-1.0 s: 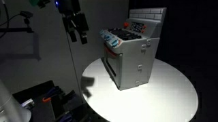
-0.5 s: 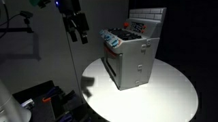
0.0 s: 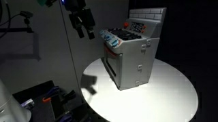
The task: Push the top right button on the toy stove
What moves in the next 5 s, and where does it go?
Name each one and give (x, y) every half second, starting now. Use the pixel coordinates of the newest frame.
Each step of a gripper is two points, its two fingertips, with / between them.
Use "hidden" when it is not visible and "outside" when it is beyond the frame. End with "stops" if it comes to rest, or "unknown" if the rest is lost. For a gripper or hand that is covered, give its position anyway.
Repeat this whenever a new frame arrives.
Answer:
black robot gripper: (82, 37)/(92, 39) (94, 30)/(104, 31) (108, 25)/(119, 25) (115, 27)/(126, 27) (115, 27)/(126, 27) (119, 26)/(129, 27) (127, 24)/(136, 24) (132, 26)/(140, 27) (137, 27)/(143, 30) (139, 29)/(144, 31) (140, 29)/(144, 31)

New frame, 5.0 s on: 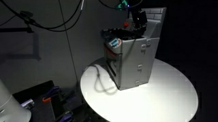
black robot gripper: (140, 29)/(144, 31) (140, 30)/(144, 32) (141, 30)/(144, 33) (141, 30)/(145, 33) (141, 31)/(145, 33) (142, 31)/(145, 34) (142, 32)/(146, 34) (143, 32)/(147, 35) (144, 32)/(147, 35) (140, 30)/(144, 33) (130, 27)/(137, 27)

